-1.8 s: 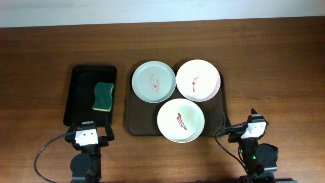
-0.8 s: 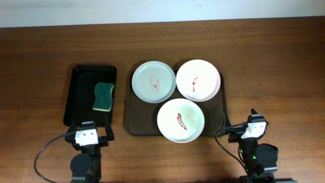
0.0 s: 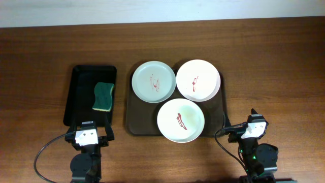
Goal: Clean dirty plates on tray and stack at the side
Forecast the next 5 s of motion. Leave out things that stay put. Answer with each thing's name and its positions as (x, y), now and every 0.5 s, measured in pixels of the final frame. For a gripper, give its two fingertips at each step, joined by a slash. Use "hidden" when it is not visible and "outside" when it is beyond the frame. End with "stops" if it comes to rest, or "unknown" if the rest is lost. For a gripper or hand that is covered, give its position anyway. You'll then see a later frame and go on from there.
robot's left gripper: (77, 119)/(105, 115) (77, 119)/(105, 115) (77, 119)/(105, 115) (77, 119)/(105, 115) (77, 119)/(105, 115) (75, 123)/(104, 119) (75, 110)/(105, 107) (81, 92)/(110, 90) (86, 88)/(112, 86) (90, 96)/(113, 94) (93, 97)/(109, 95)
robot's right gripper: (225, 112)/(251, 110) (225, 112)/(251, 110) (225, 112)/(251, 110) (225, 112)/(251, 110) (225, 112)/(251, 110) (226, 112)/(251, 111) (224, 111)/(249, 109) (220, 107)/(245, 105) stops

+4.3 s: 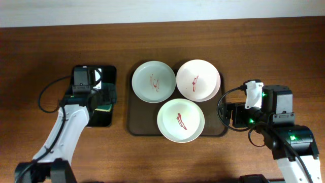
green and yellow sponge: (104, 97) (104, 97) (103, 98) (100, 100) (96, 102) (94, 106) (94, 106) (94, 104) hidden hidden hidden
robot's left gripper: (89, 94)/(113, 92) (91, 96)/(112, 95) (94, 98)/(107, 97) (100, 99)/(100, 99) (92, 100)/(92, 100) (85, 109)/(102, 107) (92, 106)/(92, 106) (82, 104)/(101, 101) (82, 107)/(101, 104) (94, 107)/(95, 106) (82, 104)/(102, 101)

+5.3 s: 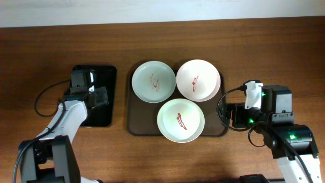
robot's left gripper: (81, 99)/(102, 95) (87, 99)/(96, 98) (92, 107)/(93, 107) (90, 110)/(101, 110) (88, 110)/(104, 110) (83, 110)/(107, 106) (77, 105)/(100, 95) (80, 96)/(100, 84) (87, 98)/(98, 91) (94, 104)/(94, 104) (97, 102)/(97, 101)
robot's right gripper: (219, 108)/(244, 106) (219, 108)/(244, 106) (216, 107)/(240, 106) (202, 116)/(216, 116) (198, 117)/(205, 116) (201, 116)/(205, 116) stops

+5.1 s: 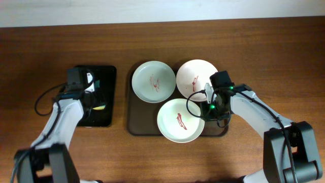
green and yellow sponge: (97, 95) (99, 92) (99, 92) (103, 96) (111, 100) (116, 104) (117, 112) (120, 109) (129, 96) (175, 106) (187, 118)
small black tray: (90, 96) (90, 96) (90, 96) (91, 96) (95, 96) (99, 97) (101, 98) stops
robot's left gripper: (97, 99)/(98, 99) (98, 96)/(98, 96) (98, 96)/(98, 96) (101, 102)/(101, 102) (113, 104)/(113, 104) (118, 107)/(118, 107) (118, 119)/(118, 119) (114, 109)/(114, 109) (124, 96)/(124, 96) (175, 109)/(175, 109) (189, 123)/(189, 123)

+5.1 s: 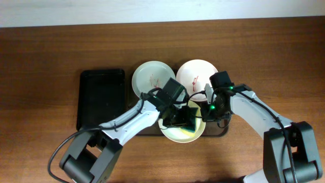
green and yellow sponge: (190, 121) (186, 121) (175, 113) (173, 113) (173, 113) (172, 112) (161, 106) (151, 109) (157, 105) (170, 111) (168, 111)
pale green plate: (182, 120) (178, 118) (168, 112) (166, 111) (166, 111) (166, 110) (167, 107) (171, 111) (173, 113) stops
pale blue plate: (154, 82) (152, 79) (148, 72) (148, 70) (148, 70) (148, 70) (149, 67) (149, 69) (151, 73) stops
robot's left gripper: (191, 125)/(191, 125) (190, 127)/(190, 127) (173, 120)/(173, 120) (170, 119)/(170, 119) (170, 119)/(170, 119) (170, 119)/(170, 119) (160, 113)/(160, 113) (150, 112)/(150, 112) (162, 106)/(162, 106) (173, 117)/(173, 117) (160, 117)/(160, 117)
robot's right gripper: (204, 118)/(204, 118) (204, 119)/(204, 119) (204, 119)/(204, 119) (190, 111)/(198, 111) (186, 108)/(193, 109) (187, 111)/(187, 111) (188, 113)/(188, 113) (192, 117)/(192, 117) (195, 117)/(195, 117) stops

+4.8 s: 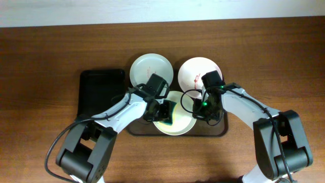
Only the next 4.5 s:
green and yellow sponge: (167, 112) (170, 109) (173, 106) (174, 107) (169, 106) (164, 105) (168, 106) (172, 108) (161, 108) (162, 104)
robot's left gripper: (167, 118)/(167, 118) (157, 109)/(157, 109) (174, 109)/(174, 109) (175, 115)/(175, 115) (163, 114)/(163, 114) (156, 109)/(156, 109) (170, 112)/(170, 112) (172, 116)/(172, 116) (158, 112)/(158, 112) (159, 107)/(159, 107)

